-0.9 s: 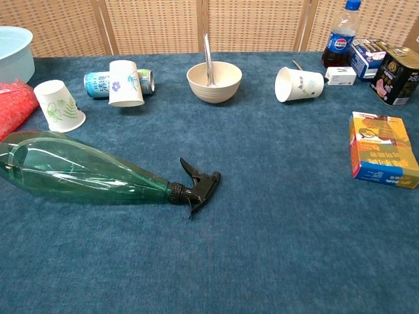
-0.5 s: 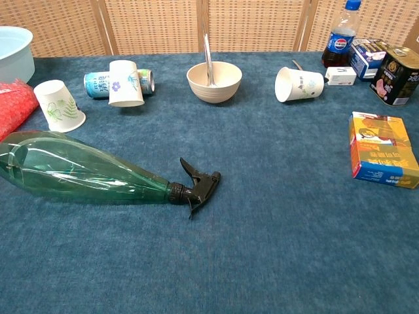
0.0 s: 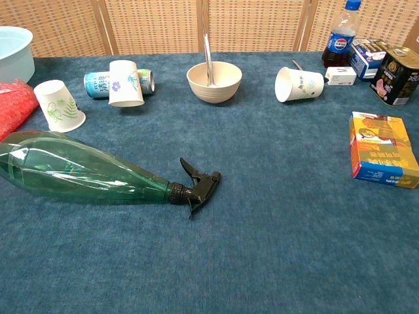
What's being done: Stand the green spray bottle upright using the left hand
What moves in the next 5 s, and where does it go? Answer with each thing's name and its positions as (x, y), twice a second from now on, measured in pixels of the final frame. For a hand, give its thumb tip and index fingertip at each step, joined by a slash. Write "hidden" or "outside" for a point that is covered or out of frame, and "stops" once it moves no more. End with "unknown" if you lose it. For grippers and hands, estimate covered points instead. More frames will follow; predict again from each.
green spray bottle: (97, 173) (97, 173) (97, 173) (97, 173) (98, 173) (105, 172) (93, 176) (84, 175) (93, 158) (106, 99) (106, 63)
five-fingered robot hand: outside (11, 157)/(67, 90) (86, 196)/(139, 140) (117, 209)/(166, 155) (137, 202)/(168, 162) (157, 190)/(173, 163) (149, 190)/(166, 164) (140, 186)/(158, 161) (156, 158)/(171, 132) (151, 52)/(157, 18) outside

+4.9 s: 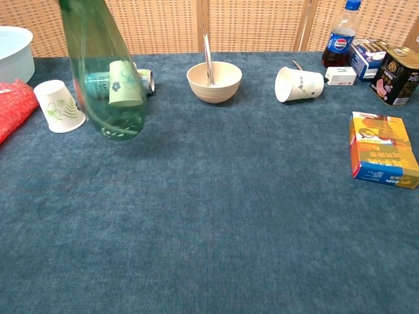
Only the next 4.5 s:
green spray bottle: (103, 60) (118, 74) (122, 83) (120, 85) (119, 86) (122, 85) (131, 84) (137, 83) stops
five-fingered robot hand: outside (86, 14)/(103, 5) (89, 22)/(107, 11) (88, 27)/(106, 10) (84, 29)/(101, 5) (82, 27)/(84, 7) (77, 22)/(81, 6) (61, 11)/(68, 2) outside outside

